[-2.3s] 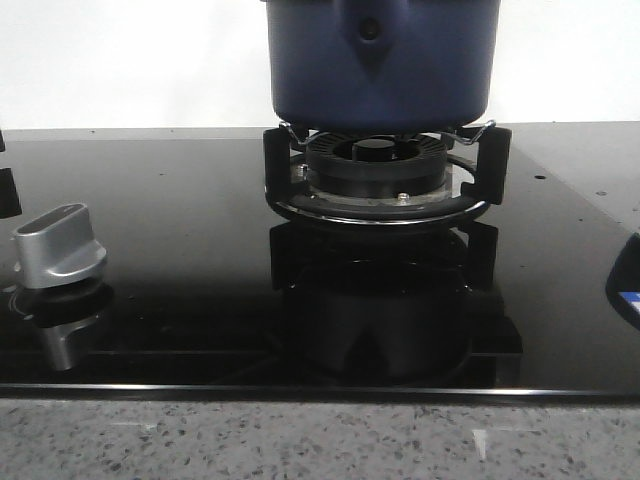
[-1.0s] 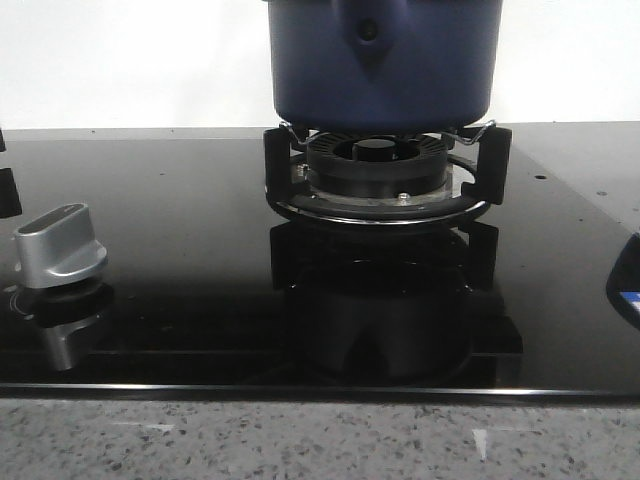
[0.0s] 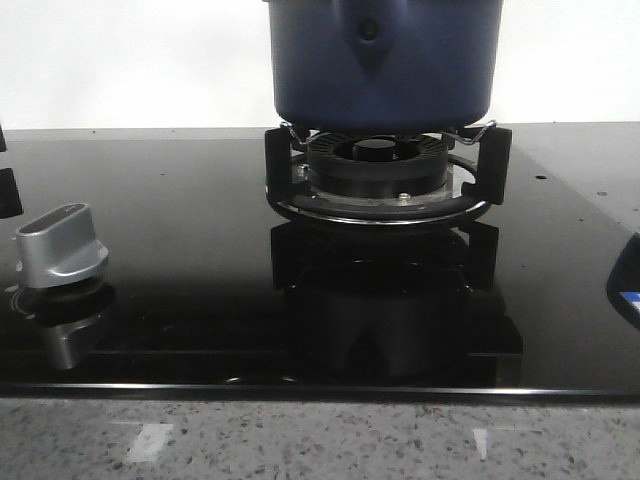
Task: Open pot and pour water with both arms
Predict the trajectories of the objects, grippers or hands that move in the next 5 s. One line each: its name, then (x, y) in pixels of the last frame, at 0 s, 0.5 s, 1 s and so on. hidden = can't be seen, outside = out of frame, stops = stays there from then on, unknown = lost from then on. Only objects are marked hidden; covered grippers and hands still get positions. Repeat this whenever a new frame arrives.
blue bowl: hidden hidden hidden hidden hidden (630, 148) (630, 118) (631, 78) hidden hidden hidden

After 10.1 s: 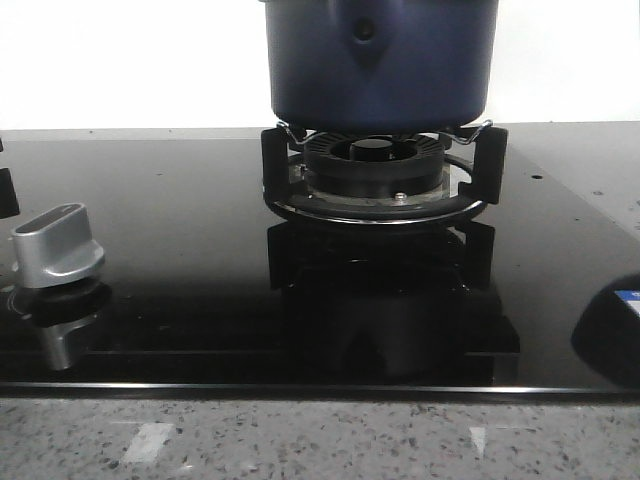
blue bowl: hidden (634, 100) (632, 122) (631, 145) stops

